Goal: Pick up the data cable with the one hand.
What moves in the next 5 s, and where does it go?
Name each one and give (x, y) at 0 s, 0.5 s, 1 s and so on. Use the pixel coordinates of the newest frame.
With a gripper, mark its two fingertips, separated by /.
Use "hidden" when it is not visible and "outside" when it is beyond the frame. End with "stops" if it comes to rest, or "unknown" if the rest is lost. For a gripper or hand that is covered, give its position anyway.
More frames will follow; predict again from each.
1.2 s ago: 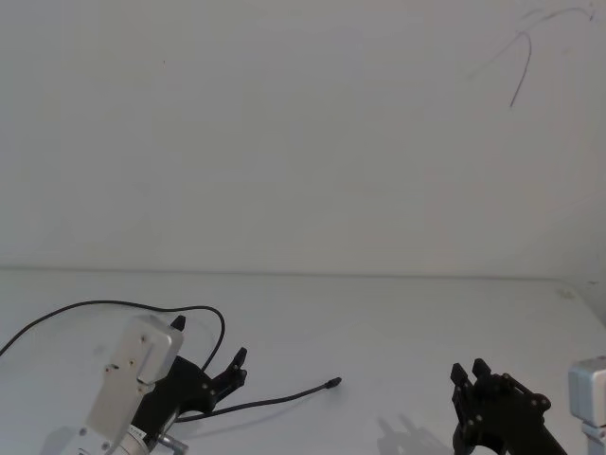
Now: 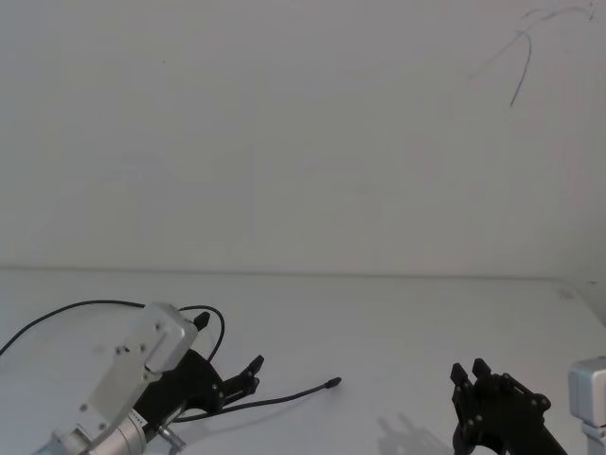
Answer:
black data cable: (180, 348) (180, 348) (180, 348) (179, 347) (179, 346) (183, 350) (188, 354) (190, 359) (190, 364) (190, 370) (189, 373)
black voltage tester pen: (466, 421) (466, 421) (466, 421) (466, 421) (466, 421) (466, 421) (466, 421) (463, 417) (454, 407) (446, 397) (434, 395)
robot's left gripper: (212, 314)/(262, 359) (238, 329)/(277, 385) (235, 358)/(264, 417) (226, 371)/(250, 415) (230, 384)/(242, 404) (231, 394)/(232, 396) (233, 383)/(234, 385) (211, 387)/(211, 389) (196, 391)/(196, 393) (191, 393)/(192, 395) (190, 393)/(191, 396)
robot's right gripper: (455, 367)/(471, 363) (455, 367)/(471, 363) (455, 367)/(471, 363) (455, 368)/(471, 363) (455, 367)/(471, 363) (455, 367)/(471, 363) (455, 367)/(471, 363) (455, 367)/(471, 363) (454, 347)/(471, 343) (445, 330)/(461, 329) (426, 340)/(439, 341)

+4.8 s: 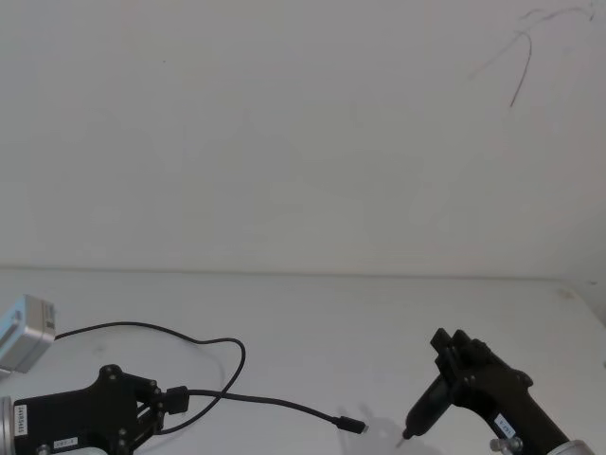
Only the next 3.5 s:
black voltage tester pen: (441, 391) (432, 392) (434, 382) (436, 378) (434, 374) (432, 370) (428, 371) (426, 372)
robot's right gripper: (432, 336)/(447, 337) (423, 335)/(435, 338) (430, 320)/(442, 322) (429, 322)/(441, 324) (429, 315)/(441, 317) (429, 309)/(441, 313) (426, 310)/(436, 314) (425, 311)/(435, 315)

